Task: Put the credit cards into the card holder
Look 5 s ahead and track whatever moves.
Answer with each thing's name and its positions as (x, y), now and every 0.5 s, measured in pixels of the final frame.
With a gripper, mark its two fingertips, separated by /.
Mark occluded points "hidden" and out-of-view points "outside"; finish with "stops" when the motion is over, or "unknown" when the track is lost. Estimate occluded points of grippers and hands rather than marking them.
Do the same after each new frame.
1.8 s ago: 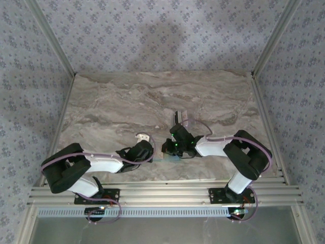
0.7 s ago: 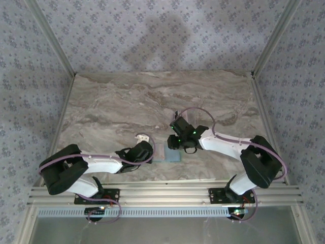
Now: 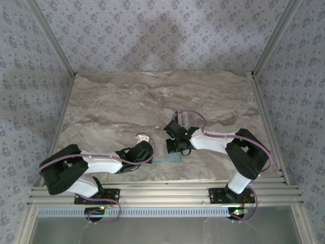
robot's left gripper: (150, 151)/(150, 151) (150, 150)/(151, 150) (149, 151)/(150, 151) (138, 155)/(142, 155) (143, 138)/(148, 138) (163, 120)/(167, 119) (168, 122)/(172, 121) (170, 123)/(173, 122) stops
robot's right gripper: (172, 147)/(172, 147) (167, 145)/(167, 145) (151, 144)/(155, 144) (145, 138)/(150, 138) (175, 114)/(182, 115) (182, 116)/(189, 117) (179, 116)/(185, 117) (177, 116)/(182, 117) (177, 115)/(182, 117) (179, 115)/(182, 116) (181, 115)/(183, 116)

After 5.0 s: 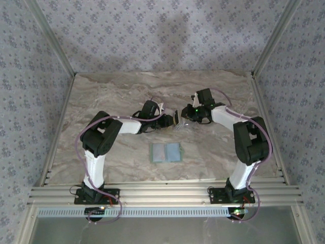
pink patterned credit card: (181, 119) (184, 119) (186, 120) (188, 120) (190, 121) (190, 121) (189, 121) (188, 121) (186, 121) (185, 120) (183, 120)
robot's left gripper: (171, 122)/(174, 122) (170, 121)/(173, 121) (180, 116)/(180, 116) (185, 119)/(185, 119) (189, 121)/(189, 121) (192, 120)/(192, 120) (193, 120)/(193, 120) (181, 119)/(181, 119) (174, 118)/(176, 118) (174, 122)/(175, 122) (174, 123)/(175, 122)
robot's right gripper: (181, 115)/(183, 116) (186, 117)/(186, 117) (187, 118)/(188, 118) (190, 118)/(191, 118) (192, 118)/(192, 118) (193, 118)/(195, 119) (194, 118)/(195, 119) (190, 119)/(193, 121) (187, 119)/(192, 121) (185, 119)/(188, 120) (182, 119)/(185, 120)

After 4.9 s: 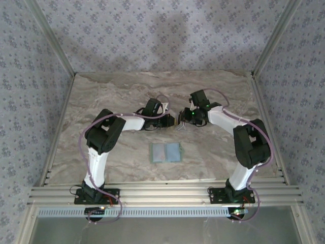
clear plastic card stand: (183, 120) (184, 120) (184, 120) (186, 123) (190, 124) (192, 124) (193, 124) (194, 124) (194, 124) (189, 125) (184, 126)
pink patterned credit card: (183, 120) (183, 120) (183, 120) (189, 122) (194, 124) (197, 125) (198, 125) hidden hidden (193, 124) (187, 125)
robot's left gripper: (174, 123)/(175, 123) (174, 122)/(175, 122) (174, 123)/(175, 122) (176, 116)/(176, 116) (191, 118)/(191, 118) (197, 123)/(197, 123) (199, 125)/(199, 125) (201, 125)/(201, 125) (202, 125)/(202, 125) (192, 127)/(192, 127) (175, 131)/(178, 131)
robot's right gripper: (182, 119)/(185, 120) (182, 118)/(185, 119) (186, 118)/(186, 118) (193, 122)/(193, 122) (197, 124)/(198, 124) (199, 124)/(199, 124) (200, 124)/(201, 124) (202, 123)/(204, 125) (204, 123)/(205, 125) (195, 124)/(199, 125) (190, 124)/(194, 125)

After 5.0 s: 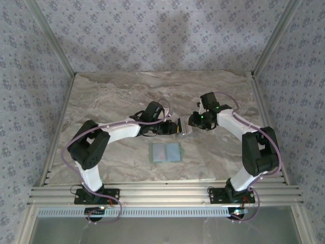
clear plastic card stand: (184, 126) (181, 126) (177, 127) (175, 127) stops
pink patterned credit card: (187, 125) (182, 124) (179, 124) (177, 125) (175, 126) (175, 125) (179, 125) stops
pink patterned credit card: hidden hidden hidden hidden hidden (176, 125) (179, 125) stops
robot's left gripper: (176, 131)/(178, 131) (162, 132)/(165, 132) (160, 132)/(163, 131) (160, 129)/(163, 129) (160, 130)/(163, 129) (161, 129)/(164, 128) (161, 130)/(164, 129) (160, 132)/(163, 131) (161, 125)/(164, 125) (177, 119)/(177, 119) (178, 122)/(178, 122)
robot's right gripper: (190, 124)/(194, 125) (186, 123)/(187, 124) (183, 123)/(184, 123) (180, 124)/(180, 124) (177, 126)/(178, 126) (176, 125)/(176, 125) (184, 120)/(185, 120) (187, 120)/(187, 120) (183, 122)/(183, 122) (184, 122)/(184, 123) (181, 122)/(183, 123)

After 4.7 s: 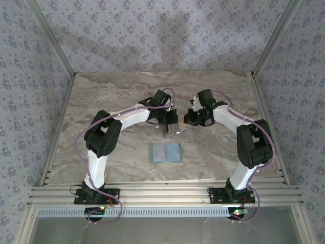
pink patterned credit card: (181, 125) (182, 124) (182, 124) (182, 124) (183, 123) (184, 123) (185, 123) (187, 123) (190, 122) (194, 118) (185, 122)
pink patterned credit card: (181, 125) (182, 124) (182, 124) (182, 124) (183, 123) (184, 123) (185, 123) (187, 123) (190, 122) (194, 118) (185, 122)
robot's left gripper: (177, 122)/(177, 122) (178, 122)/(178, 122) (178, 122)/(179, 122) (181, 122)/(181, 122) (182, 121)/(183, 121) (182, 121)/(183, 121) (182, 121)/(183, 121) (183, 121)/(183, 121) (183, 121)/(184, 121) (179, 122)/(183, 122) (158, 126)/(166, 126)
robot's right gripper: (184, 122)/(184, 123) (180, 122)/(182, 123) (179, 122)/(182, 124) (182, 122)/(184, 123) (183, 121)/(185, 122) (184, 121)/(185, 122) (185, 122)/(185, 122) (190, 123)/(190, 123) (194, 122)/(195, 123) (198, 118)/(198, 118) (192, 120)/(192, 120)

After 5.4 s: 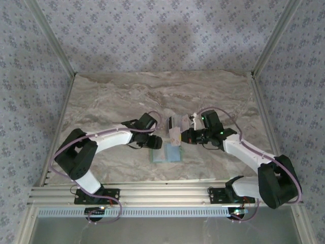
pink patterned credit card: (175, 136) (171, 143) (170, 149) (169, 152) stops
pink patterned credit card: (175, 136) (171, 143) (170, 149) (170, 152) (171, 154) (171, 152) (180, 144) (185, 133) (187, 121) (186, 122) (185, 123)
robot's right gripper: (179, 138)/(180, 138) (175, 145)/(175, 145) (175, 150)/(175, 150) (175, 153)/(175, 153) (176, 154)/(177, 154) (175, 153)/(176, 153) (185, 148)/(185, 148) (191, 129)/(192, 129) (190, 120)/(191, 121) (188, 120)/(189, 120) (188, 123)/(188, 123)

